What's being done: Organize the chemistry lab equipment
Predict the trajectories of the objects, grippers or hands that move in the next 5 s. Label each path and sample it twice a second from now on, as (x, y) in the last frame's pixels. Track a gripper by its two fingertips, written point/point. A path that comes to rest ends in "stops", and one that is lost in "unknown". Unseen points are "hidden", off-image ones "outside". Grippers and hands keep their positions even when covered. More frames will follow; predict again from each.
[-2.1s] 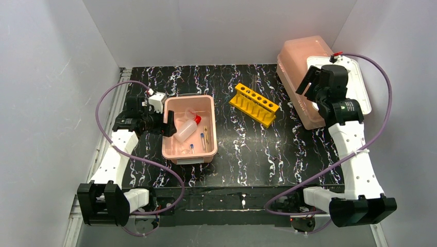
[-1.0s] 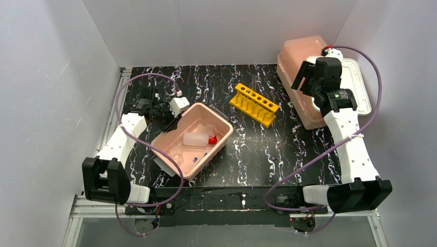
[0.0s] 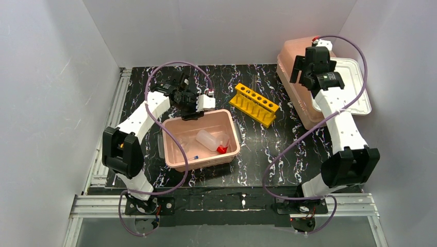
white lid: (339, 86) (338, 86) (337, 85) (332, 86) (309, 75) (255, 92) (224, 111) (215, 121) (214, 124) (212, 120) (211, 110)
robot's left gripper: (199, 111)/(199, 118) (200, 100)/(200, 117) (192, 88)/(196, 110) (188, 90)/(192, 112) (186, 93)/(191, 115) (183, 94)/(188, 116) (174, 92)/(185, 114) (182, 103)/(189, 128) (187, 110)/(187, 132) (188, 119)/(186, 131) (186, 123)/(186, 126)
robot's right gripper: (299, 77)/(321, 82) (303, 82)/(318, 83) (306, 83)/(313, 83) (309, 84)/(313, 84) (306, 83)/(306, 83) (276, 74)/(276, 74) (238, 104)/(238, 104) (221, 125)/(221, 125) (215, 133)/(215, 133) (214, 136)/(214, 136) (210, 134)/(217, 115)

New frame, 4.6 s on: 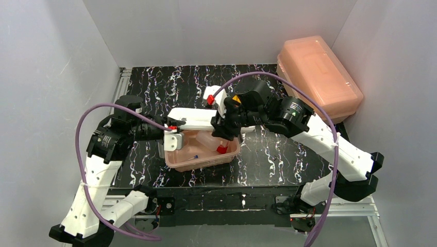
white lid: (212, 119) (210, 108) (209, 108) (210, 116) (211, 122) (213, 125) (216, 131) (218, 133) (215, 128) (212, 130) (210, 133)
robot's left gripper: (186, 124)/(186, 126) (185, 111)/(186, 114) (183, 122)/(184, 124) (184, 127)/(185, 129) (186, 127)/(187, 130) (184, 126)/(185, 129) (168, 102)/(184, 121) (157, 104)/(176, 120) (158, 111)/(176, 127) (159, 113)/(177, 129) (159, 118)/(177, 132)
robot's right gripper: (211, 135)/(215, 122) (253, 91)/(272, 70) (256, 89)/(268, 77) (261, 108)/(258, 91) (253, 111)/(249, 98) (241, 112)/(240, 108) (236, 110)/(236, 109) (233, 105)/(233, 106) (234, 107)/(234, 108) (233, 113)/(234, 115) (231, 119)/(236, 124)

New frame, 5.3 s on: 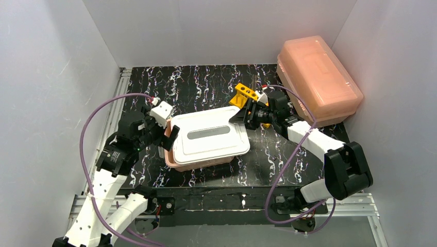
white lid: (209, 134) (206, 136) (201, 137) stops
robot's left gripper: (160, 120)/(178, 134) (158, 126)/(176, 138) (156, 129)/(174, 140) (154, 131)/(172, 142) (153, 131)/(171, 142) (152, 132)/(170, 143) (152, 130)/(170, 141) (154, 125)/(172, 137) (152, 115)/(170, 126) stops
robot's right gripper: (229, 119)/(235, 124) (224, 122)/(235, 125) (218, 123)/(231, 124) (216, 125)/(233, 124) (217, 122)/(235, 121) (217, 125)/(235, 123) (220, 123)/(237, 120) (235, 128)/(251, 127) (228, 113)/(242, 112) (219, 116)/(229, 115) (219, 117)/(224, 116)

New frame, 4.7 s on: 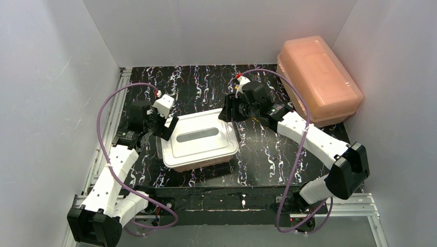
robot's left gripper: (154, 117)/(171, 128) (153, 116)/(171, 127) (145, 128)/(165, 132) (154, 143)/(172, 145) (163, 140)/(173, 140) (163, 132)/(172, 132) (163, 129)/(171, 129) (163, 126)/(171, 126) (163, 131)/(173, 130) stops
robot's right gripper: (219, 116)/(229, 115) (219, 117)/(224, 116) (219, 125)/(223, 124) (221, 126)/(223, 125) stops

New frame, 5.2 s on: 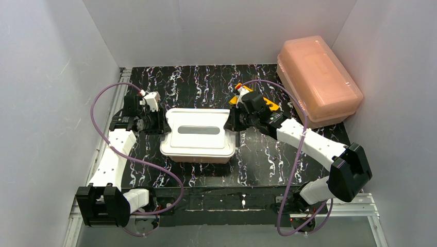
robot's left gripper: (164, 130)/(170, 130) (159, 129)/(173, 130) (145, 107)/(165, 109) (154, 119)/(173, 121) (155, 121)/(173, 125) (155, 121)/(173, 125) (154, 121)/(172, 125) (154, 121)/(172, 126) (155, 122)/(172, 127) (157, 123)/(172, 128) (154, 113)/(172, 119)
robot's right gripper: (224, 127)/(225, 126) (225, 126)/(227, 125) (229, 113)/(247, 110) (233, 133)/(250, 130) (230, 135)/(246, 135) (226, 133)/(238, 136) (231, 133)/(239, 135) (227, 131)/(237, 133) (224, 134)/(234, 135) (224, 134)/(233, 134) (223, 129)/(240, 128)

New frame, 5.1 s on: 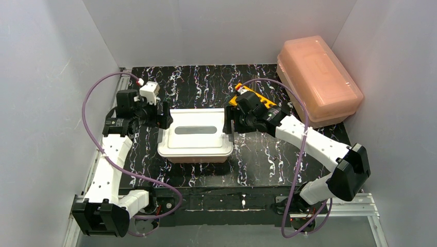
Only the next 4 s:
pink bin with grey latches: (196, 136) (196, 136) (199, 136) (208, 136) (213, 136) stops
white lid: (195, 132) (195, 132) (199, 132) (208, 132) (213, 132) stops
robot's left gripper: (154, 115)/(172, 120) (146, 118)/(165, 126) (135, 130)/(154, 138) (157, 129)/(173, 139) (151, 115)/(169, 120) (149, 126)/(167, 128) stops
robot's right gripper: (223, 130)/(240, 129) (239, 123)/(254, 122) (254, 127)/(268, 129) (264, 124)/(279, 127) (277, 115)/(296, 119) (285, 116)/(304, 122) (290, 108)/(309, 113) (294, 119)/(312, 125) (292, 119)/(311, 124)

